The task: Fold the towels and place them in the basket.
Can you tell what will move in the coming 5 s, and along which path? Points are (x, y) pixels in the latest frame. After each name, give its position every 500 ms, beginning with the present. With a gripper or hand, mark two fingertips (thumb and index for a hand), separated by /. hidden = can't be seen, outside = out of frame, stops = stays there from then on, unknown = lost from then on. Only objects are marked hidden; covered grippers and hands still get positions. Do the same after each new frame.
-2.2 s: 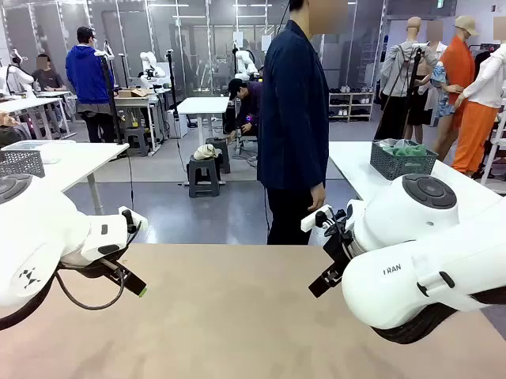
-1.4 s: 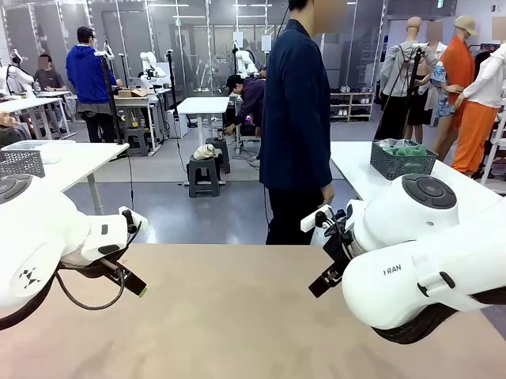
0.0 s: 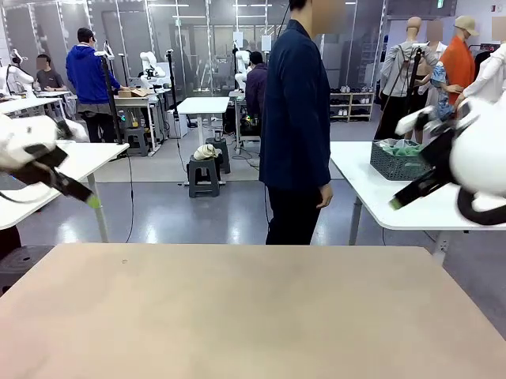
dark gray perforated basket: (403, 161) (403, 161) (403, 161) (403, 161) (403, 161) (403, 161) (402, 155) (398, 139) (394, 122) (395, 114) (400, 103)
green towel with loop: (406, 155) (406, 155) (406, 155) (406, 155) (406, 155) (406, 155) (404, 150) (398, 138) (391, 126) (391, 124) (392, 118)
green towel: (408, 159) (408, 159) (408, 159) (408, 159) (408, 159) (408, 159) (406, 154) (402, 139) (398, 125) (396, 120) (395, 115)
beige towel: (392, 150) (392, 150) (392, 150) (392, 150) (392, 150) (392, 150) (391, 144) (388, 129) (386, 114) (384, 109) (382, 104)
blue-gray towel: (393, 155) (393, 155) (393, 155) (393, 155) (393, 155) (393, 155) (392, 148) (388, 133) (385, 117) (383, 112) (382, 107)
hand on the left: (330, 202)/(318, 208) (329, 202)/(317, 208) (331, 198)/(320, 204) (336, 187)/(327, 194) (341, 177)/(335, 184) (384, 161)/(383, 169) (413, 144)/(415, 153) (405, 130)/(408, 140) (398, 116)/(401, 126) (400, 110)/(405, 117) (405, 101)/(409, 107)
hand on the right: outside outside outside outside outside outside outside outside (372, 104)/(376, 107) (372, 101)/(378, 100) (371, 96)/(378, 93)
robot's left gripper: (93, 203)/(71, 192) (17, 139)/outside outside outside outside outside outside (2, 59)/outside outside outside outside
robot's right gripper: (425, 188)/(396, 203) (496, 138)/(464, 153) outside outside outside outside outside outside stops

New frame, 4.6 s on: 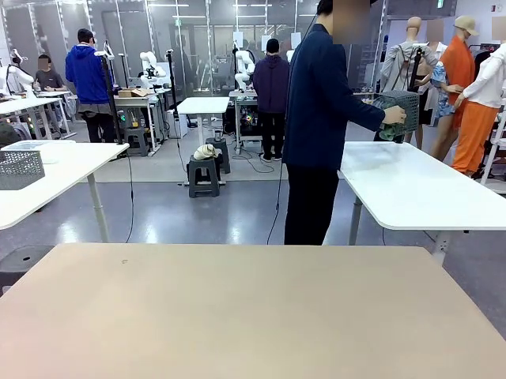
dark gray perforated basket: (395, 113) (401, 100) (405, 97) (393, 149) (409, 169) (434, 179) (458, 188) (463, 190) stops
green towel with loop: (391, 125) (393, 117) (383, 144) hidden hidden hidden (381, 150) (381, 150) (381, 149) (381, 142) (354, 162)
green towel: (395, 120) (395, 114) (390, 141) hidden hidden hidden (388, 148) stops
beige towel: (383, 108) (382, 103) (367, 135) hidden hidden hidden (364, 144) stops
blue-gray towel: (382, 111) (383, 105) (363, 139) hidden hidden hidden (358, 148) stops
hand on the left: (401, 109)/(406, 115) (405, 98)/(410, 105) (411, 92)/(415, 98) (405, 137)/(411, 146) (383, 163)/(387, 172) (359, 181)/(359, 190) (334, 199)/(331, 208) (341, 207)/(331, 215) (343, 208)/(331, 216) (340, 196)/(331, 203) (344, 158)/(338, 171)
hand on the right: (372, 100)/(378, 99) (371, 94)/(378, 92) (383, 94)/(382, 89) (383, 128)/(387, 128) (385, 144)/(392, 145) (387, 154)/(396, 154) (389, 163)/(400, 163) (376, 144)/(384, 142) (372, 146)/(378, 141) (382, 131)/(387, 125) (356, 133)/(361, 133)

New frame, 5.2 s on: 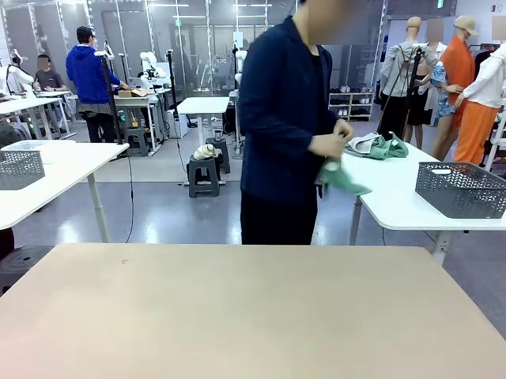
green towel with loop: (341, 173) (274, 207) (230, 235) (223, 255) (225, 301) (226, 322) stops
hand on the left: (346, 141)/(342, 156) (252, 176)/(252, 187) (188, 191)/(187, 201) (168, 175)/(160, 191) (174, 233)/(169, 248) (190, 251)/(189, 263) (208, 229)/(211, 239) (194, 238)/(192, 247) (245, 236)/(240, 245) (308, 219)/(300, 226) outside
hand on the right: (342, 136)/(346, 140) (291, 171)/(295, 176) (270, 187)/(273, 194) (293, 176)/(297, 184) (293, 238)/(295, 246) (293, 253)/(295, 262) (297, 226)/(302, 236) (296, 206)/(296, 213) (316, 197)/(320, 207) (357, 161)/(364, 161) (359, 140)/(366, 139)
robot's left gripper: outside outside outside outside outside outside outside outside (20, 113)/(27, 102) (90, 215)/(105, 190) (94, 290)/(112, 258)
robot's right gripper: outside outside outside outside outside outside outside outside outside/(499, 106) (376, 192)/(384, 234) (348, 263)/(360, 309)

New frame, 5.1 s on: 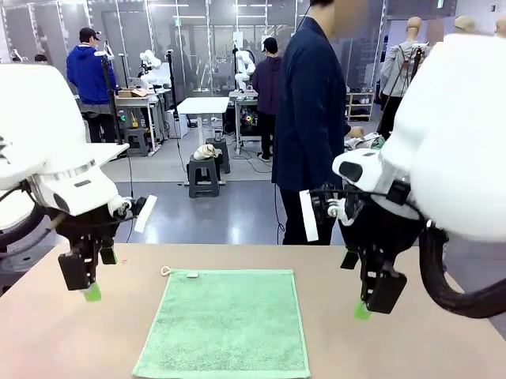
beige towel: (364, 144) (364, 141) (364, 129) (363, 129) (358, 147) (357, 159) (357, 161) (402, 130) (390, 164) (375, 172) (374, 171)
hand on the left: outside outside outside outside (376, 141)/(374, 151) (375, 148)/(372, 159) (376, 152)/(370, 163) (426, 103)/(428, 111) (389, 153)/(386, 164) (365, 167)/(360, 176) (386, 163)/(381, 174)
hand on the right: (357, 137)/(364, 137) (353, 136)/(359, 135) (361, 113)/(367, 110) (363, 104)/(370, 102) (357, 119)/(363, 119) (357, 126)/(361, 129) (355, 132)/(360, 134) (388, 97)/(393, 96) outside outside outside
robot's left gripper: (94, 297)/(112, 264) (92, 303)/(109, 268) (96, 303)/(112, 269) (124, 327)/(141, 290) (126, 360)/(144, 321) (129, 377)/(148, 339) outside/(153, 346) outside/(154, 351) outside/(154, 351) outside/(153, 350) outside/(152, 355)
robot's right gripper: (346, 270)/(357, 315) (345, 279)/(355, 323) (344, 279)/(354, 323) (324, 288)/(330, 330) (309, 310)/(311, 352) (306, 335)/(308, 377) (304, 336)/(306, 377) (302, 344)/outside (301, 351)/outside (300, 360)/outside (300, 362)/outside

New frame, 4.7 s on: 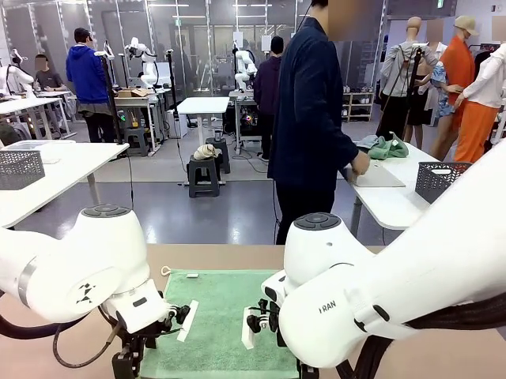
green towel with loop: (226, 323) (226, 323) (226, 323) (226, 324) (226, 322) (226, 316) (226, 310) (226, 305) (226, 302) (227, 300) (228, 293)
hand on the left: (368, 163)/(361, 174) (398, 163)/(394, 173) (406, 170)/(402, 178) (406, 174)/(403, 182) (395, 172)/(393, 180) (374, 165)/(370, 172) outside outside outside (385, 169)/(383, 178) outside
hand on the right: outside outside outside outside outside (362, 154)/(368, 155) (369, 160)/(376, 161) (375, 167)/(384, 166) (377, 167)/(385, 167) outside outside
robot's left gripper: outside/(153, 353) outside/(152, 356) outside/(150, 361) (146, 370)/(146, 369) (147, 370)/(148, 368) (144, 350)/(144, 349) (149, 315)/(150, 313) (150, 303)/(150, 302) (151, 303)/(151, 302) (159, 282)/(160, 281) (167, 270)/(167, 269)
robot's right gripper: (300, 361)/outside (299, 360)/outside (299, 364)/outside (299, 373)/(299, 373) (300, 371)/(300, 373) (299, 350)/(299, 352) (299, 321)/(299, 323) (297, 312)/(297, 314) (297, 312)/(297, 314) (292, 288)/(292, 290) (291, 273)/(292, 274)

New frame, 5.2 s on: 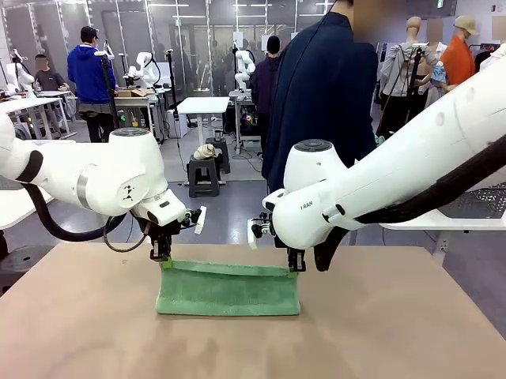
hand on the left: outside outside outside outside (414, 206)/(414, 213) (415, 207)/(410, 214) outside outside (350, 226)/(342, 235) outside outside
robot's left gripper: (167, 267)/(168, 266) (171, 270)/(171, 269) (173, 271)/(173, 269) (172, 268)/(174, 254) (175, 261)/(176, 243) (132, 231)/(137, 214) (92, 245)/(99, 228) (82, 251)/(92, 234) stops
robot's right gripper: (292, 273)/(293, 275) (288, 272)/(288, 274) (288, 272)/(289, 274) (285, 255)/(288, 273) (287, 253)/(288, 276) (306, 243)/(302, 267) (307, 245)/(303, 269) (306, 244)/(302, 268) (312, 247)/(290, 261) (314, 259)/(281, 256) (309, 259)/(277, 254)

